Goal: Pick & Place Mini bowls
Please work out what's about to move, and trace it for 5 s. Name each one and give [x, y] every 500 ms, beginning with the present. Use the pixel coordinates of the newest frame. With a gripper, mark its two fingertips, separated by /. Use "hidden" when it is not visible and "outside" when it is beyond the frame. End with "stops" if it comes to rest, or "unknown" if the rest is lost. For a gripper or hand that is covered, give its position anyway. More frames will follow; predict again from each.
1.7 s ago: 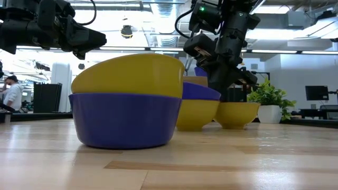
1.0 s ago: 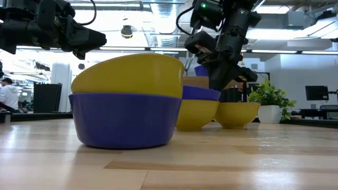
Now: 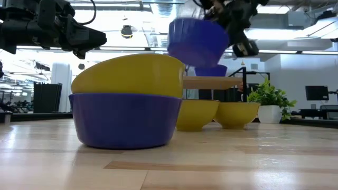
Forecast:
purple bowl: [198, 42] hidden hidden hidden hidden hidden hidden [262, 48] [232, 23] [204, 33] [202, 44]
robot's right gripper: [215, 53]/[215, 53] [230, 13]/[230, 13] outside outside outside [288, 28]/[288, 28] [303, 53]/[303, 53] [274, 41]/[274, 41] [248, 15]/[248, 15] [213, 30]/[213, 30] [222, 54]/[222, 54]

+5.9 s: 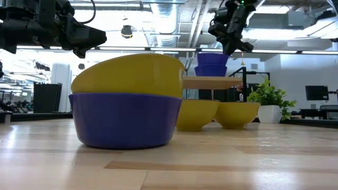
purple bowl: [212, 60] [212, 61] [211, 63] [211, 63] [211, 65] [211, 69] stops
robot's right gripper: [224, 60]/[224, 60] [223, 63]/[223, 63] [223, 63]/[223, 63] [223, 63]/[223, 63] [222, 62]/[223, 63] [220, 61]/[225, 64] [220, 47]/[224, 51] [225, 16]/[227, 23] [251, 23]/[254, 29] [264, 41]/[268, 48] [243, 27]/[242, 40]

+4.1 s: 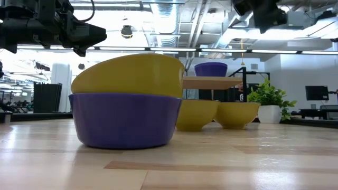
robot's left gripper: [107, 35]/[104, 30] [107, 35]/[104, 30] [107, 39]/[105, 34] [108, 41]/[105, 36] [104, 41]/[100, 36] stops
robot's right gripper: [258, 29]/[262, 35] [256, 38]/[260, 46] [247, 30]/[248, 44] [209, 8]/[219, 25] [183, 18]/[195, 34] [174, 29]/[185, 44] [188, 35]/[200, 46] [188, 47]/[202, 54] [175, 58]/[190, 65] [171, 57]/[187, 64] [174, 79]/[190, 85]

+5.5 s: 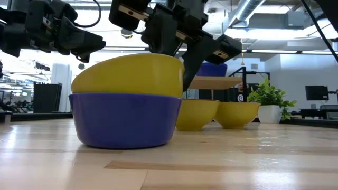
yellow bowl with patterned interior: [128, 91] [125, 91] [124, 90] [115, 52] [121, 11] [161, 25] [233, 46] [294, 61] [285, 70] [286, 104] [287, 111]
robot's right gripper: [167, 82]/[184, 88] [172, 86]/[174, 87] [173, 86]/[174, 86] [161, 60]/[161, 60] [162, 14]/[162, 14] [195, 32]/[195, 32] [214, 25]/[214, 25] [297, 50]/[297, 50] [291, 63]/[291, 63] [305, 97]/[305, 97] [304, 99]/[305, 100]

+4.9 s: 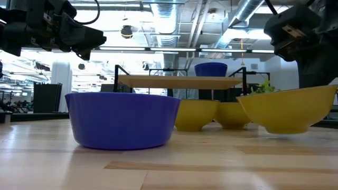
yellow bowl with patterned interior: [287, 109] [285, 116] [286, 117] [287, 117] [297, 117] stops
robot's left gripper: [105, 36]/[100, 31] [105, 36]/[100, 31] [105, 35]/[100, 30] [105, 35]/[100, 30] [105, 35]/[100, 30] [105, 30]/[100, 24] outside outside outside outside outside
robot's right gripper: [304, 98]/[304, 98] [303, 108]/[306, 109] [302, 107]/[311, 111] [299, 103]/[308, 108] [308, 102]/[318, 105] [273, 55]/[280, 60] [287, 52]/[292, 57] [282, 17]/[283, 24] outside/[289, 2] outside outside

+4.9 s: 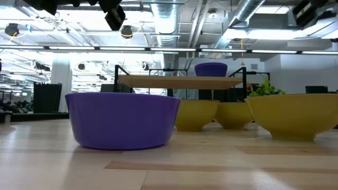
robot's left gripper: outside outside outside [97, 8]/outside outside outside [12, 49]/outside [44, 59]/[9, 42] [43, 67]/[8, 53] [52, 78]/[19, 70] [50, 89]/[16, 84]
robot's right gripper: outside outside outside/[294, 3] [301, 1]/[292, 9] [301, 2]/[292, 10] [296, 6]/[288, 14] [293, 9]/[286, 17] stops

